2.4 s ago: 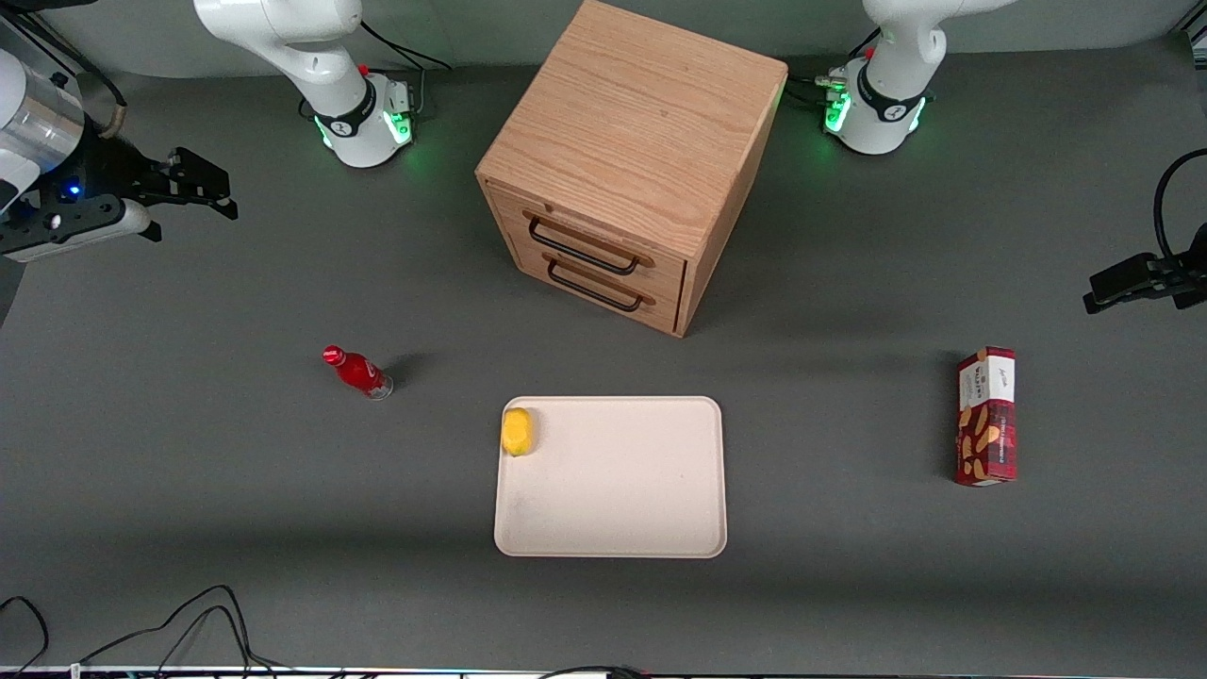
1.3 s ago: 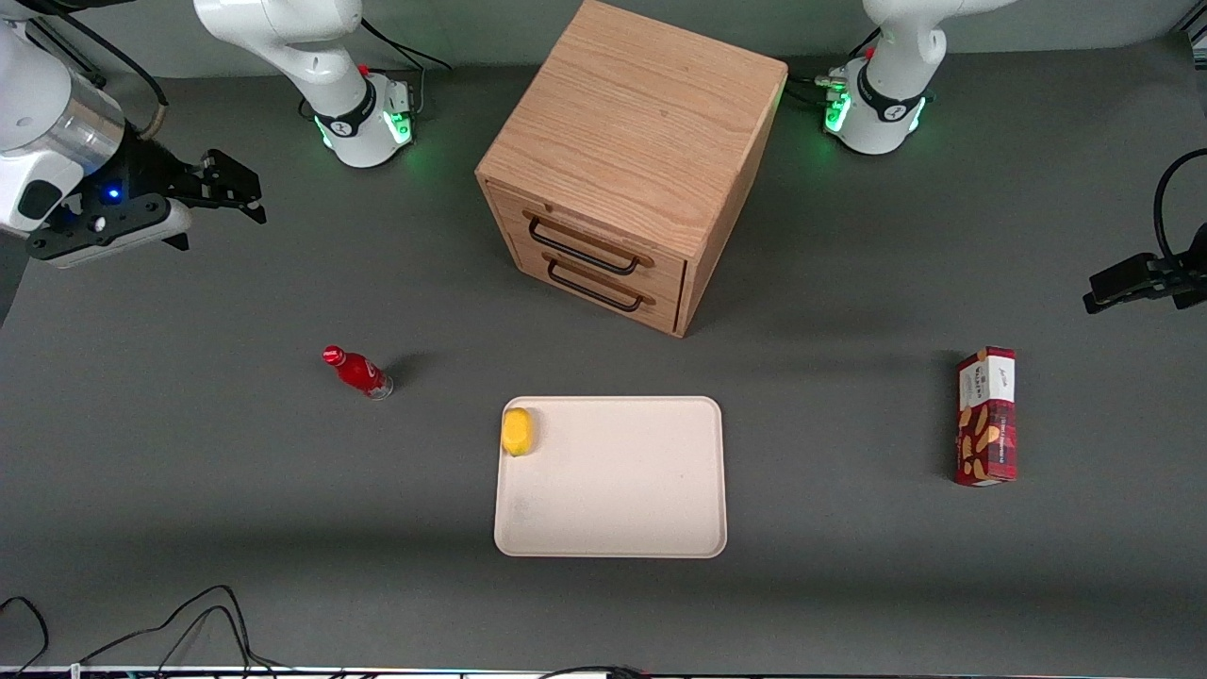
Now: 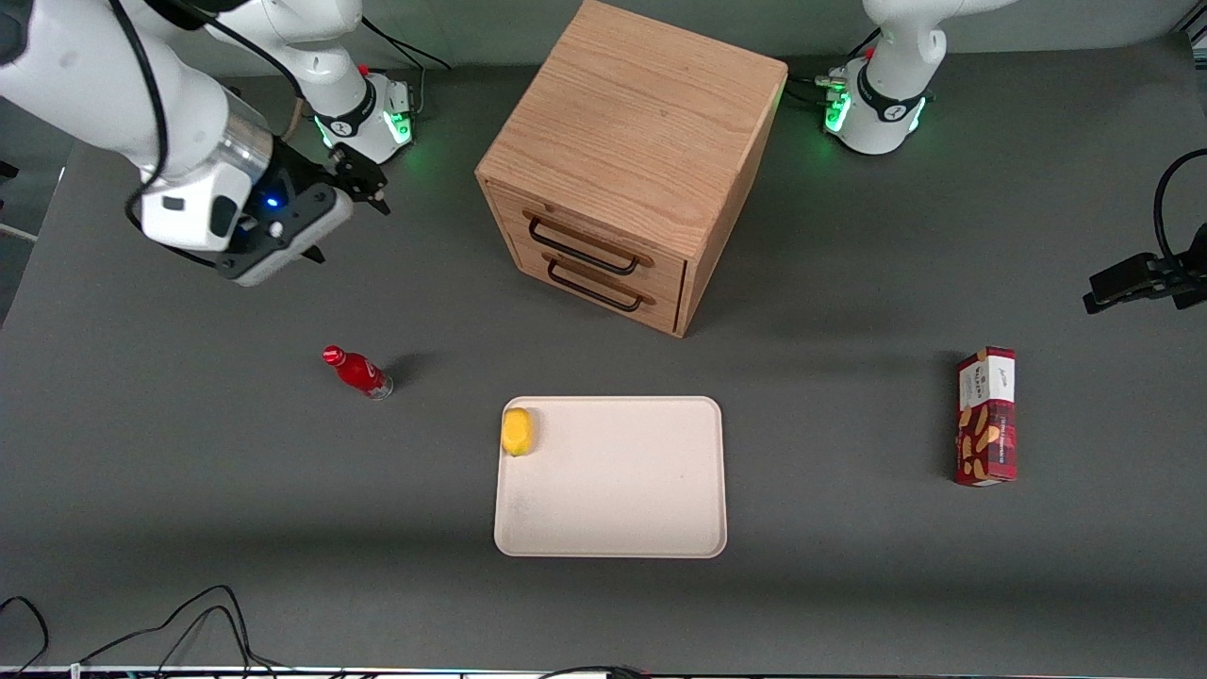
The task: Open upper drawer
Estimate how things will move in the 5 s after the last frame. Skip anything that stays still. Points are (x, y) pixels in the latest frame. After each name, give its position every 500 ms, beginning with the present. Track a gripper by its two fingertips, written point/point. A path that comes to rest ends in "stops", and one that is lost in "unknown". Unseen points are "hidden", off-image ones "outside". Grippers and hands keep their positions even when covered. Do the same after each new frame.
gripper: (325, 255)/(385, 211) (428, 280)/(479, 227) (487, 289)/(533, 235) (515, 300)/(553, 244) (528, 293)/(560, 237) (541, 289)/(570, 233) (549, 295)/(577, 240) (555, 299)/(583, 245) (558, 300)/(586, 248) (561, 305)/(589, 253) (564, 309)/(592, 258)

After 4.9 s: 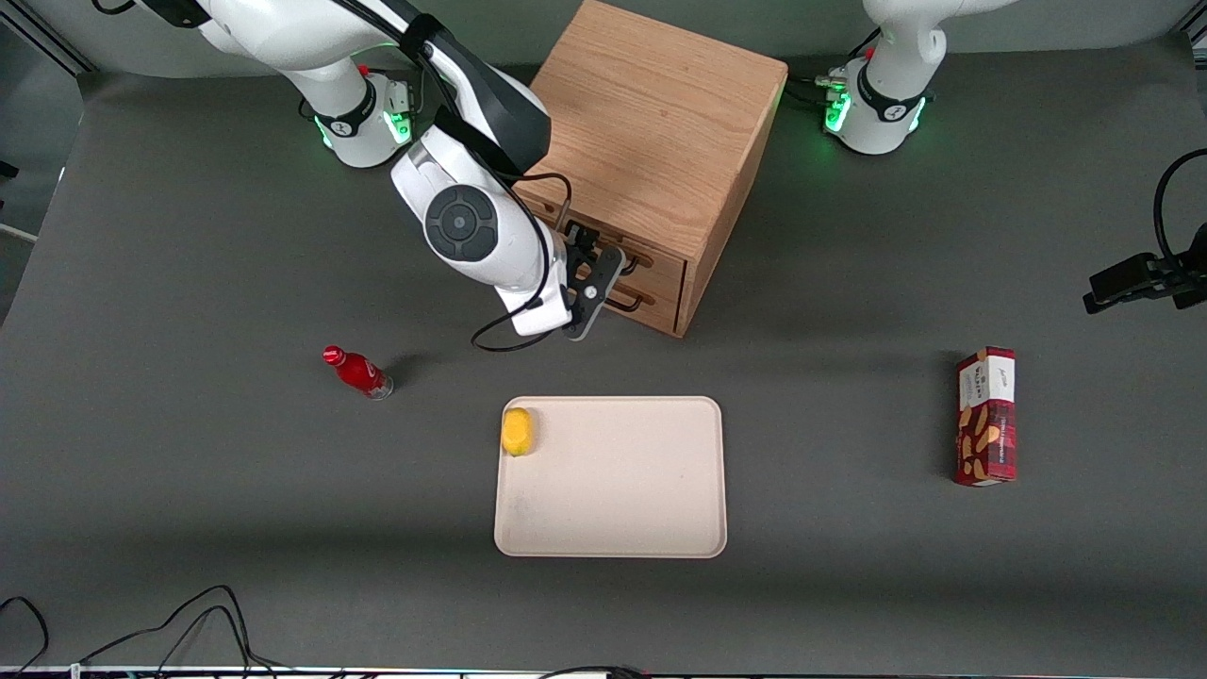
wooden upper drawer with black handle: (621, 164) (620, 164) (616, 174) (610, 187) (603, 201) (594, 217) (586, 232) (579, 248) (571, 263) (565, 277) (557, 289)
gripper: (564, 309)/(592, 257) (565, 311)/(592, 259) (553, 324)/(581, 273) (547, 336)/(576, 285) (546, 354)/(575, 303) (532, 370)/(562, 319) (521, 383)/(552, 331) (515, 396)/(546, 344) (503, 419)/(535, 367) (495, 431)/(527, 378) (484, 440)/(517, 388)

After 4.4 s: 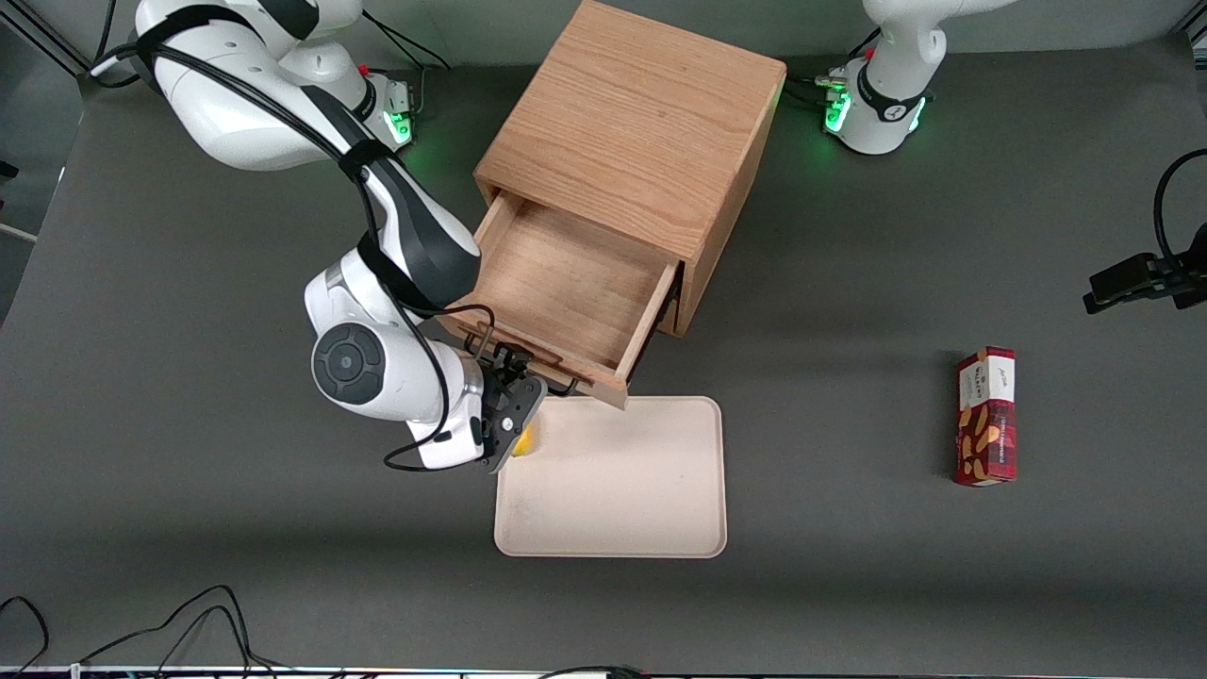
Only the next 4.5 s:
wooden upper drawer with black handle: (566, 275) (558, 288) (553, 298) (551, 303) (549, 305) (544, 314) stops
gripper: (497, 429)/(528, 377) (486, 439)/(518, 387) (468, 449)/(501, 396) (465, 453)/(498, 399) (465, 459)/(499, 405) (454, 469)/(491, 417) (438, 472)/(476, 418) (359, 444)/(406, 384) (245, 338)/(307, 285) (193, 278)/(260, 262)

